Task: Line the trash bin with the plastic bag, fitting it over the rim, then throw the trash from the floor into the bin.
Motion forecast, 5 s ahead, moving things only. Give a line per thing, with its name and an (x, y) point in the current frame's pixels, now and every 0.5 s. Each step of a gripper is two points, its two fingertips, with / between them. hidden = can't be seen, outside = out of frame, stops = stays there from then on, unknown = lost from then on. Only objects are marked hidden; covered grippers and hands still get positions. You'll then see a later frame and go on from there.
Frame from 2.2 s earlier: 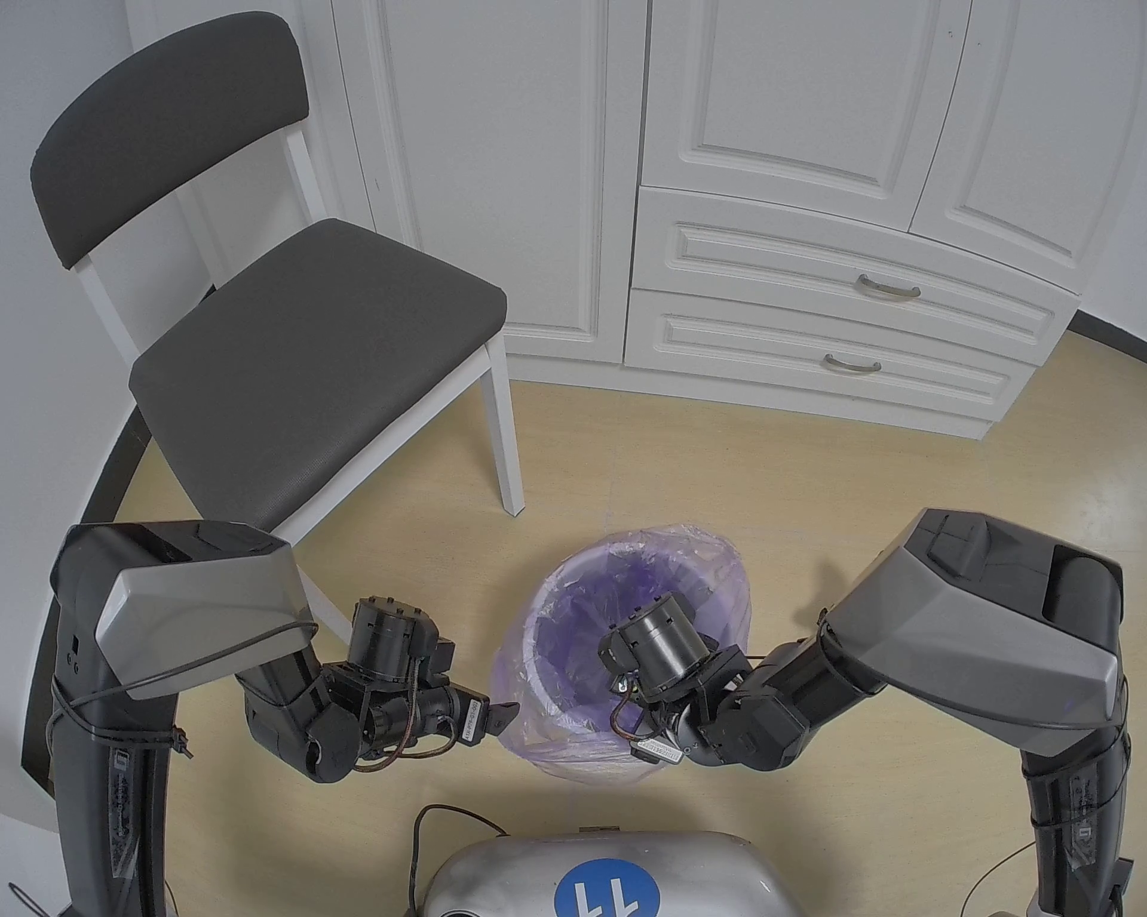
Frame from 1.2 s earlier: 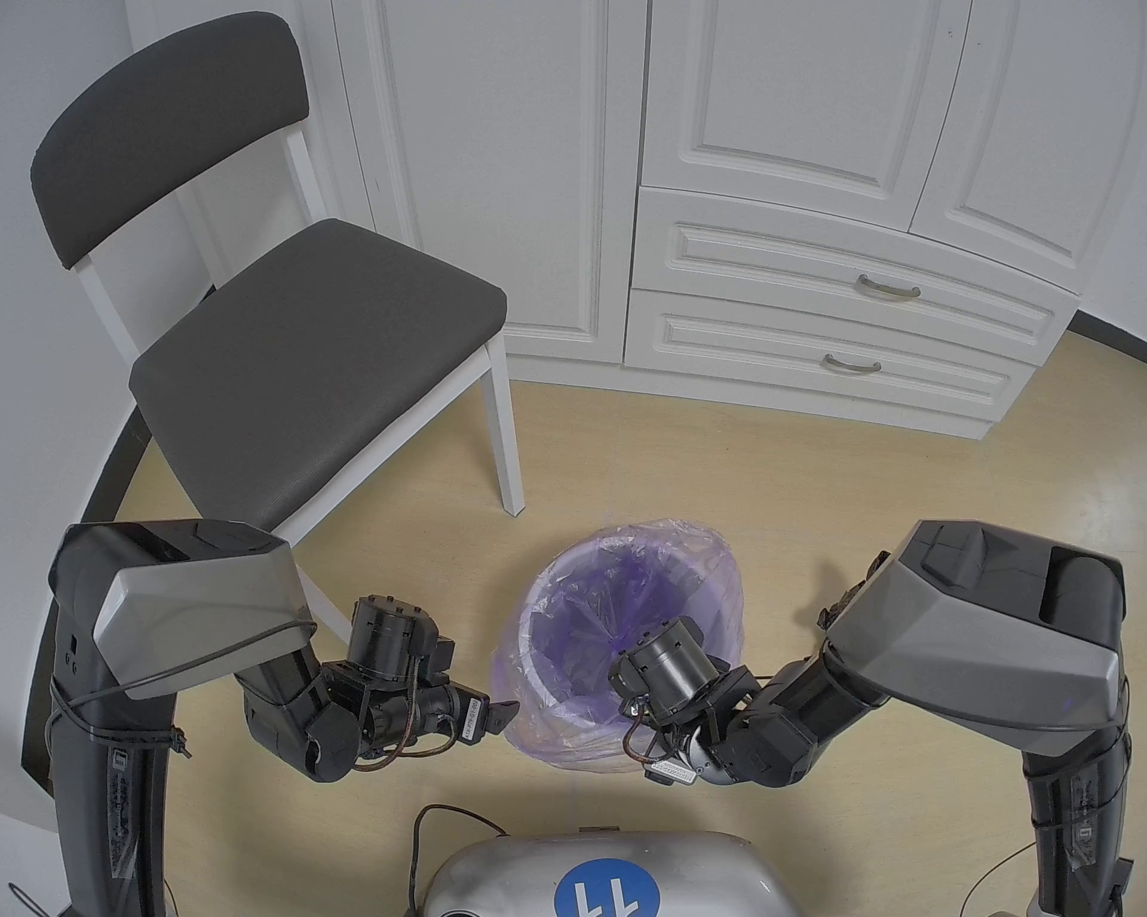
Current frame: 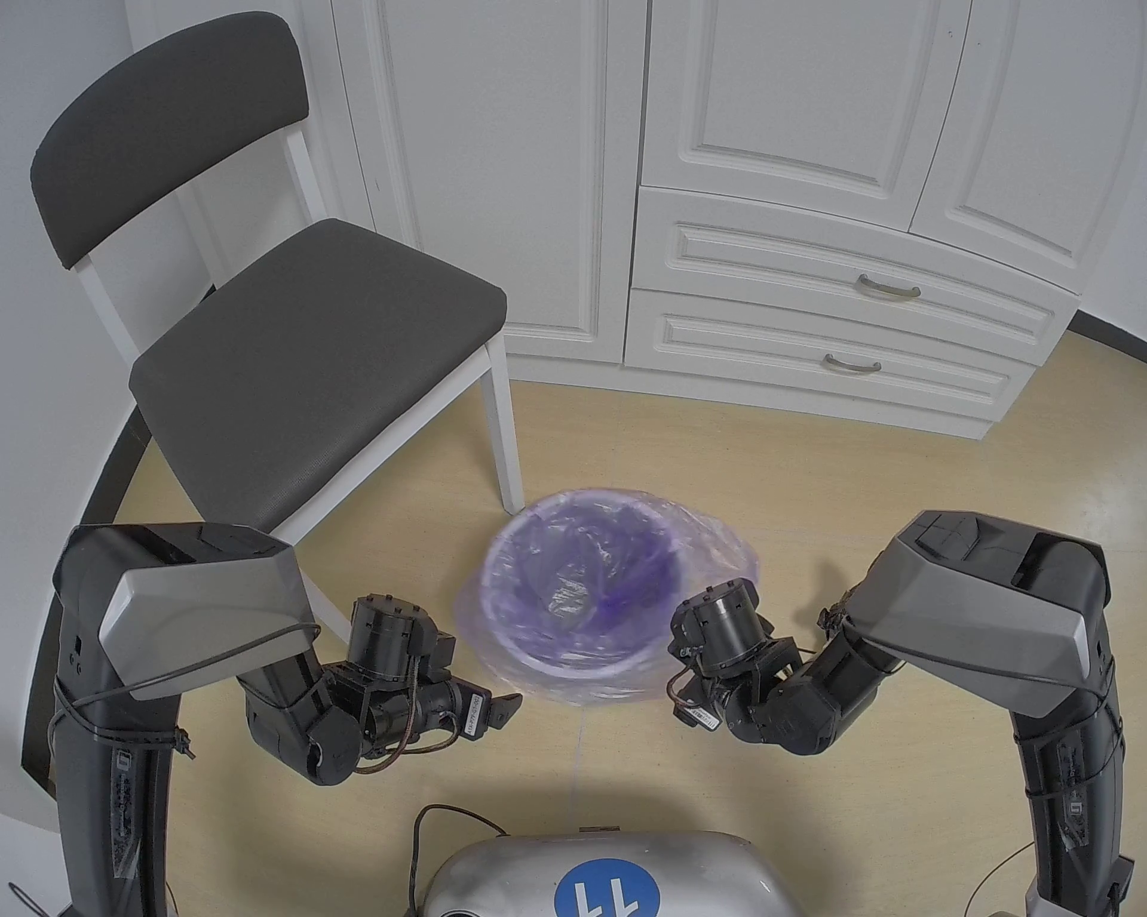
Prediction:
purple plastic bag: (600, 595) (594, 609) (590, 618) stops
robot's left gripper: (441, 668)/(516, 697) (441, 670)/(516, 699) (442, 650)/(512, 690) (445, 632)/(506, 682) (445, 622)/(501, 676) (479, 632)/(483, 636) (456, 640)/(459, 643) (455, 609)/(458, 611) (456, 619)/(458, 622) (456, 617)/(458, 620) (446, 588)/(477, 624)
robot's right gripper: (688, 690)/(741, 624) (659, 716)/(711, 646) (682, 695)/(754, 630) (718, 623)/(808, 546) (765, 601)/(861, 507) (786, 578)/(885, 486) (810, 551)/(908, 468) (818, 557)/(912, 475) (850, 579)/(941, 492) (887, 563)/(979, 485) (938, 535)/(1015, 478)

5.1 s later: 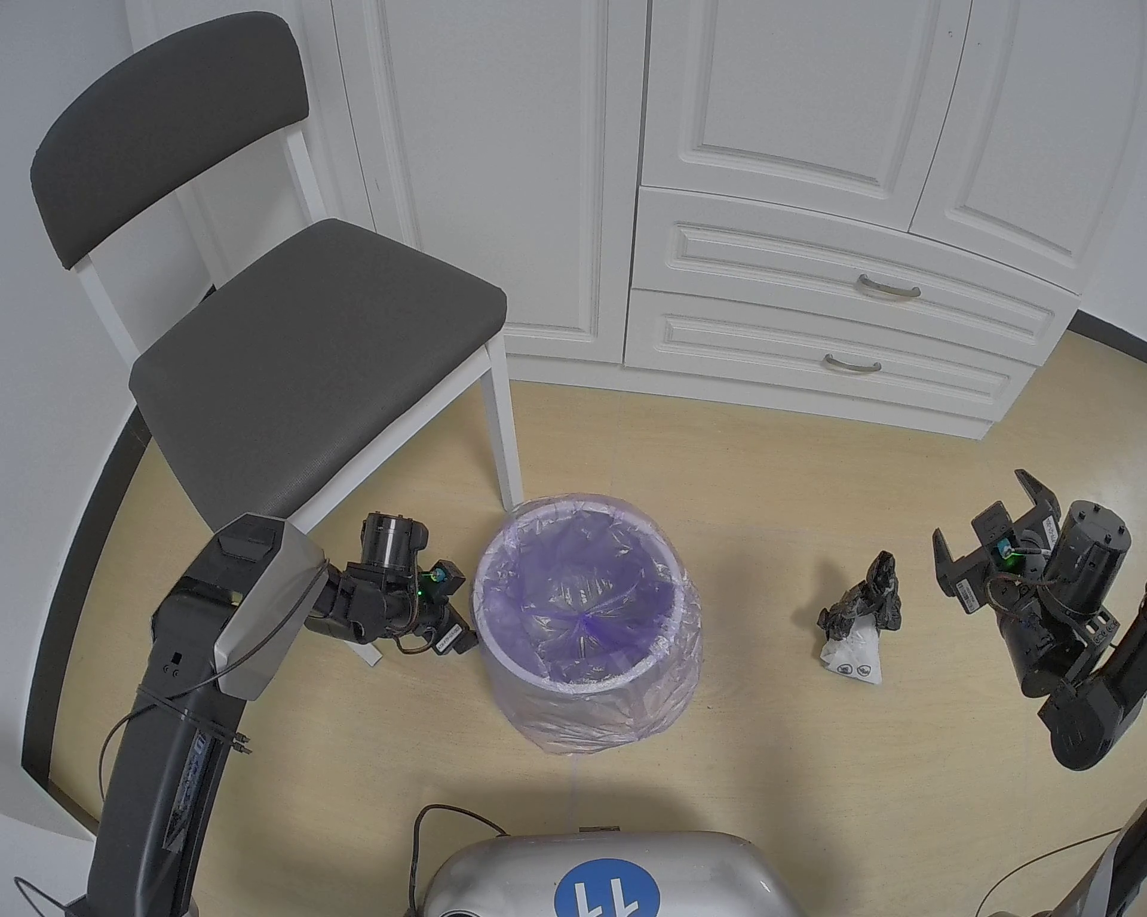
robot's left gripper: (441, 585)/(481, 633) (401, 616)/(446, 674) (385, 605)/(438, 674) (386, 555)/(455, 634) (395, 482)/(496, 560) (330, 462)/(445, 514) (287, 442)/(395, 431) (294, 517)/(403, 524) (380, 615)/(480, 633) (438, 586)/(534, 582) (467, 609)/(556, 598)
robot's right gripper: (942, 532)/(1018, 477) (949, 527)/(1024, 473) (949, 526)/(1026, 467) (952, 516)/(1032, 455) (928, 567)/(1005, 503) (967, 530)/(1045, 499) (957, 454)/(1032, 462) (906, 503)/(984, 502) (854, 554)/(937, 541) (851, 561)/(934, 547) (870, 549)/(952, 538)

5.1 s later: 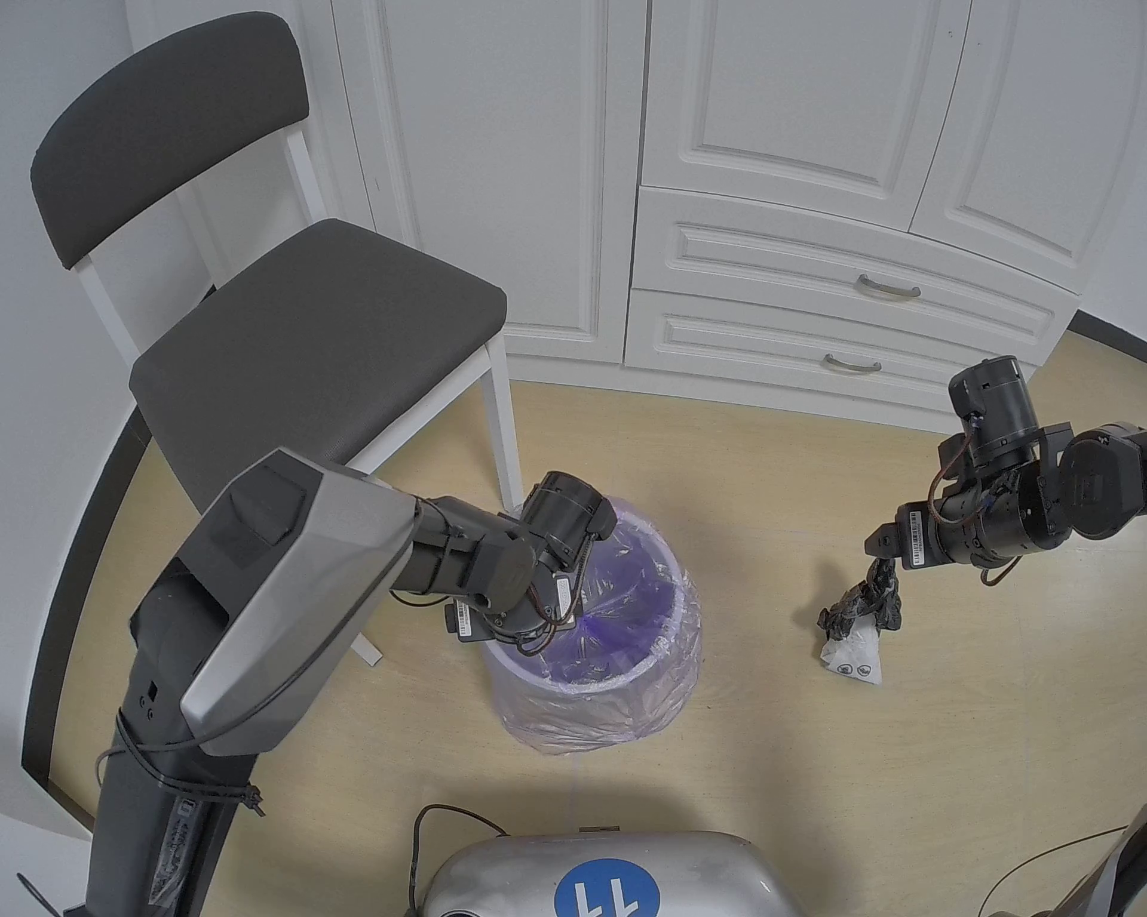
robot's left gripper: (469, 620)/(556, 609) (454, 648)/(540, 638) (427, 669)/(512, 653) (421, 668)/(502, 645) (429, 657)/(506, 628) (423, 668)/(498, 638) (416, 691)/(492, 663) (427, 655)/(505, 628) (455, 646)/(538, 628) (473, 654)/(556, 640) (460, 684)/(547, 673)
robot's right gripper: (873, 547)/(955, 536) (878, 544)/(960, 533) (880, 545)/(962, 534) (878, 542)/(960, 532) (879, 542)/(961, 531) (883, 544)/(965, 532) (886, 546)/(967, 533) (889, 544)/(970, 532) (895, 540)/(976, 527) (902, 543)/(981, 529) (904, 543)/(984, 530)

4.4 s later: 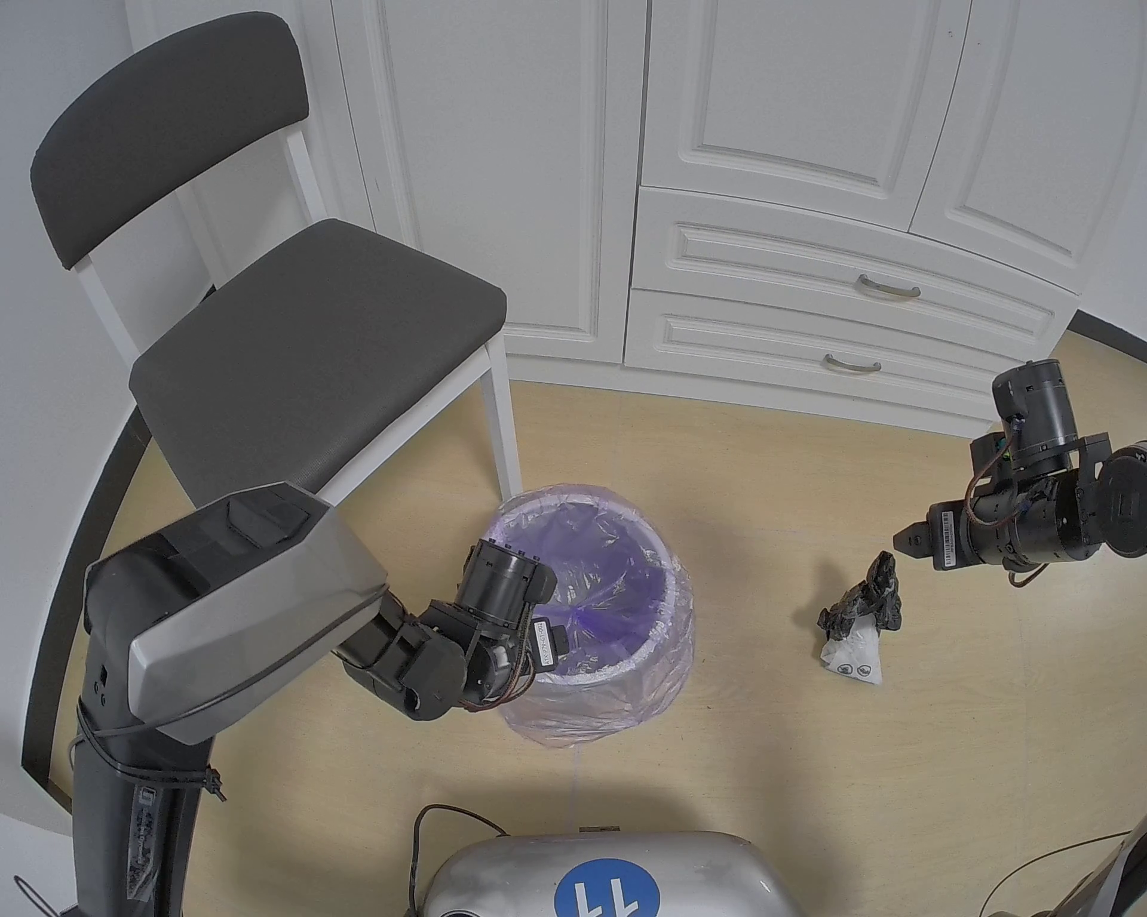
robot's left gripper: (472, 649)/(556, 634) (462, 687)/(547, 677) (455, 640)/(546, 625) (428, 623)/(525, 635) (374, 583)/(468, 599) (351, 558)/(445, 571) (350, 556)/(444, 569) (349, 562)/(443, 577) (348, 563)/(442, 579) (342, 560)/(436, 575) (329, 537)/(425, 551)
robot's right gripper: (901, 542)/(981, 529) (904, 543)/(984, 529) (908, 551)/(987, 534) (905, 561)/(980, 545) (870, 569)/(935, 565) (856, 572)/(911, 588) (851, 565)/(900, 589) (847, 585)/(896, 608) (848, 590)/(894, 611) (864, 605)/(870, 607) (847, 597)/(853, 599)

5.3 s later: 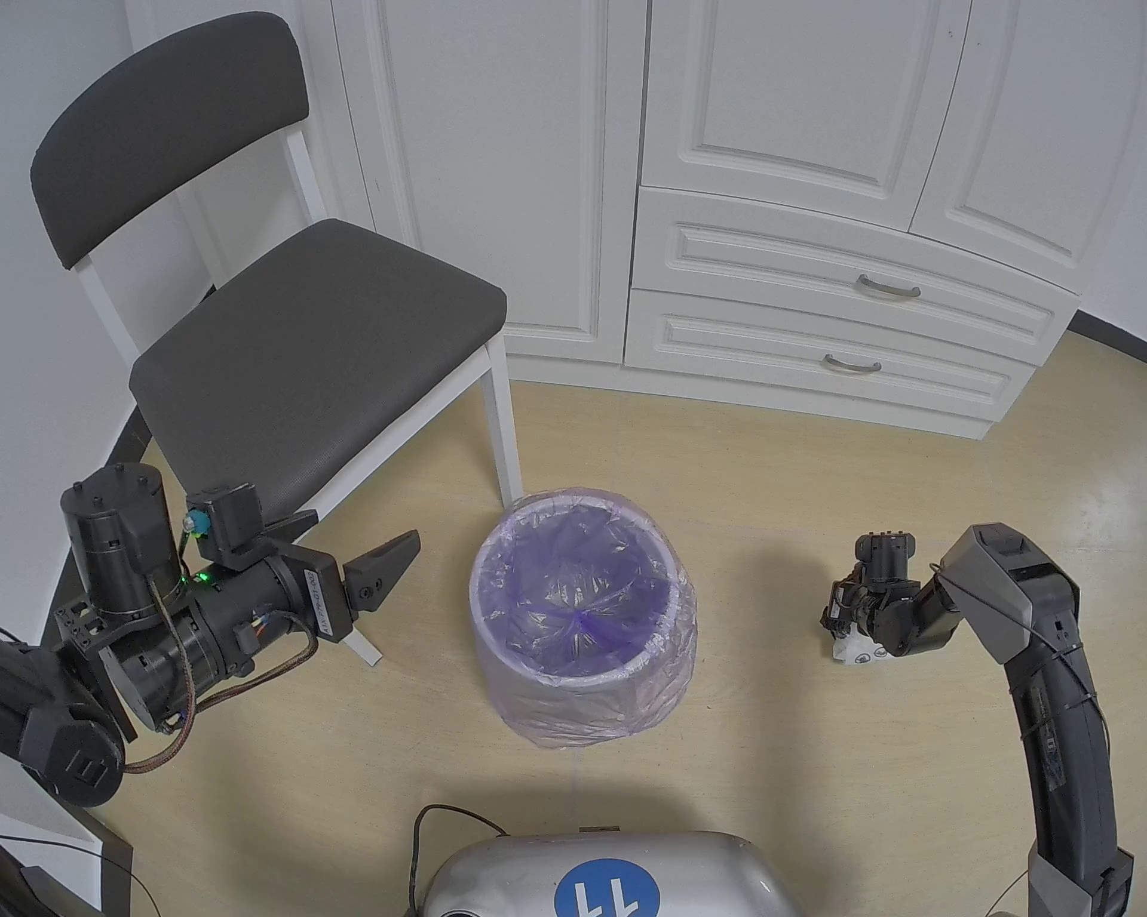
crumpled black and white trash: (862, 614) (881, 572) (860, 530) (779, 489) (697, 449) (640, 450) (619, 515) (597, 580) (593, 603) stops
robot's left gripper: (314, 517)/(411, 536) (290, 493)/(389, 513) (258, 462)/(358, 483) (234, 434)/(335, 454) (214, 410)/(313, 426) (219, 381)/(319, 390) (201, 373)/(298, 377) (199, 372)/(295, 375) (198, 372)/(295, 375) (187, 371)/(284, 375) (187, 373)/(283, 378)
robot's right gripper: (854, 595)/(860, 596) (867, 566)/(874, 565) (879, 513)/(888, 510) (851, 457)/(862, 452) (722, 359)/(735, 357) (589, 451)/(601, 449) (573, 524)/(584, 522) (570, 567)/(579, 566) (582, 584)/(590, 584) (575, 579)/(583, 578) (572, 580)/(580, 578)

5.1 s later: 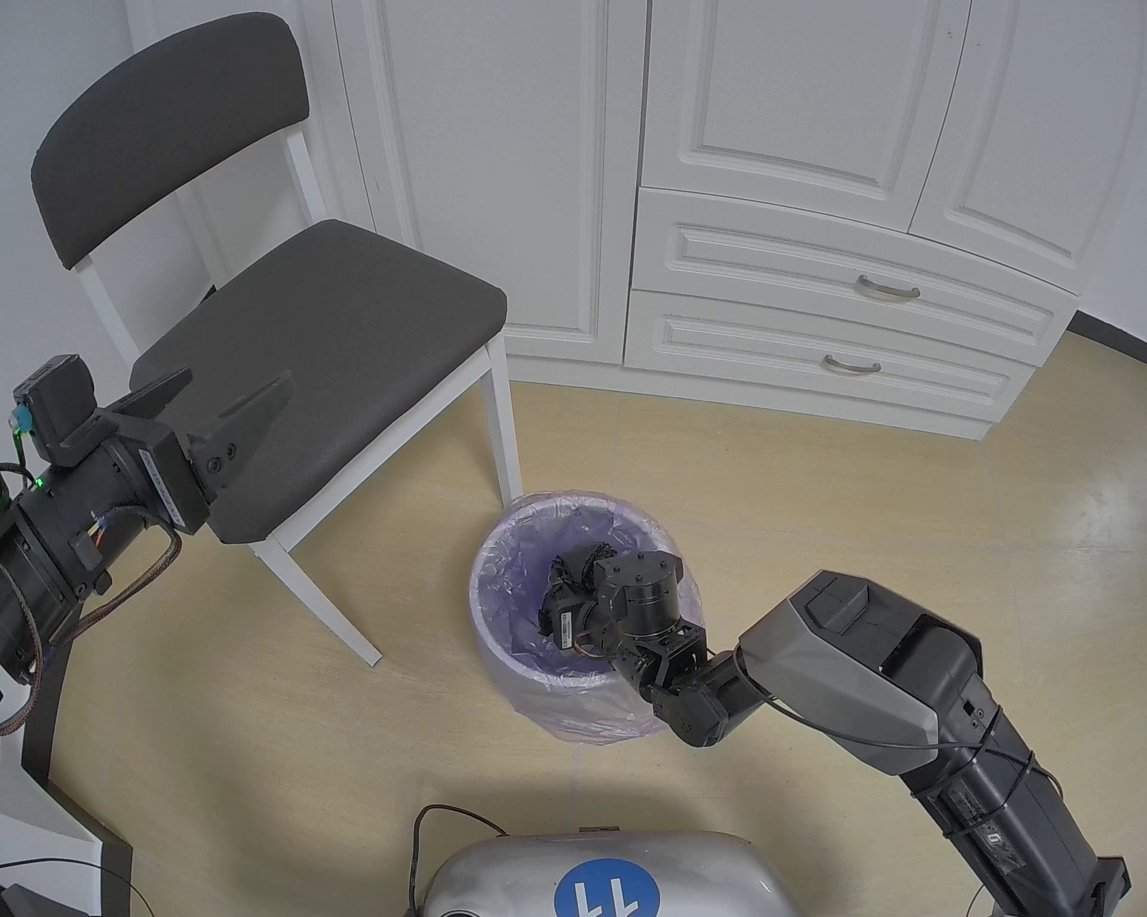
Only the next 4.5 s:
crumpled black and white trash: (590, 600) (579, 613) (582, 598) (591, 599) (588, 604) (578, 602) (568, 596) stops
robot's left gripper: (187, 373)/(283, 378) (180, 367)/(276, 370) (179, 368)/(274, 372) (181, 371)/(277, 379) (182, 372)/(278, 380) (182, 372)/(278, 380) (181, 372)/(277, 380) (179, 382)/(275, 391) (136, 412)/(225, 411) (38, 364)/(115, 340)
robot's right gripper: (570, 583)/(578, 581) (553, 599)/(561, 596) (556, 587)/(563, 582) (570, 580)/(577, 576) (564, 592)/(571, 588) (528, 602)/(592, 562) (528, 584)/(596, 542) (584, 595)/(654, 546) (799, 555)/(877, 517) (998, 427)/(1074, 432)

